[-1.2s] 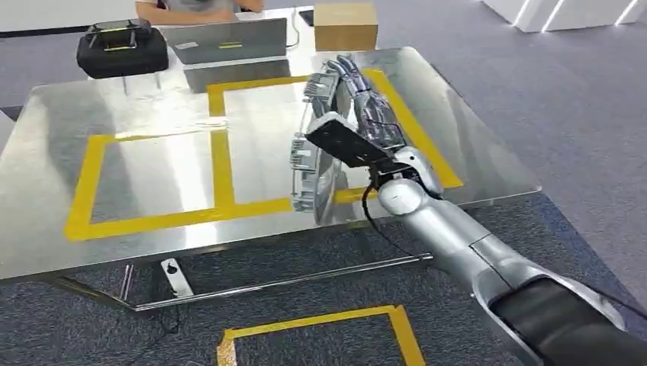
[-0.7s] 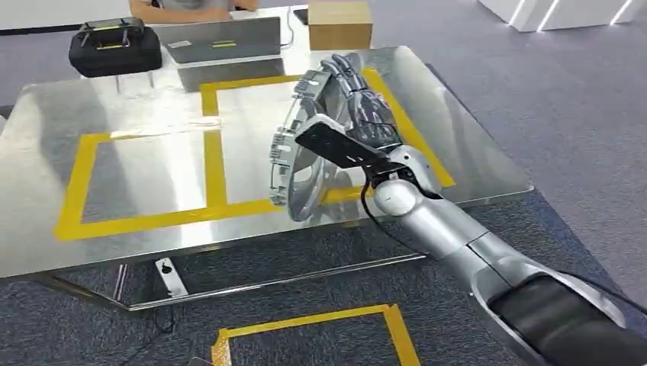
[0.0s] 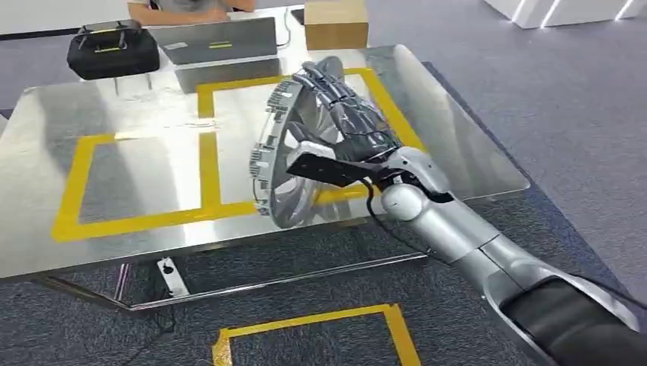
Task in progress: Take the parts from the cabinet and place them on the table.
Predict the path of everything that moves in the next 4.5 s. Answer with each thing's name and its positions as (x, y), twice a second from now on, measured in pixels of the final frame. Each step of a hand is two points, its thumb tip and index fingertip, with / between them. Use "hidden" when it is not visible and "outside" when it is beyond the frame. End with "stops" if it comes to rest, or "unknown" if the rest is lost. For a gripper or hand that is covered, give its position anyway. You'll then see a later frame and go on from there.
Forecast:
silver wheel cover: (298, 143) (293, 144) (271, 141) (257, 139) (253, 140) (249, 141) (244, 143) (246, 141) (249, 134) (246, 122)
right robot hand: (289, 124)/(293, 77) (266, 140)/(267, 85) (331, 125)/(332, 71) (382, 124)/(390, 77) (411, 137)/(428, 99) (446, 155)/(466, 126) (508, 194)/(506, 167) (525, 202)/(524, 170) (531, 208)/(532, 178) (530, 213)/(532, 181)

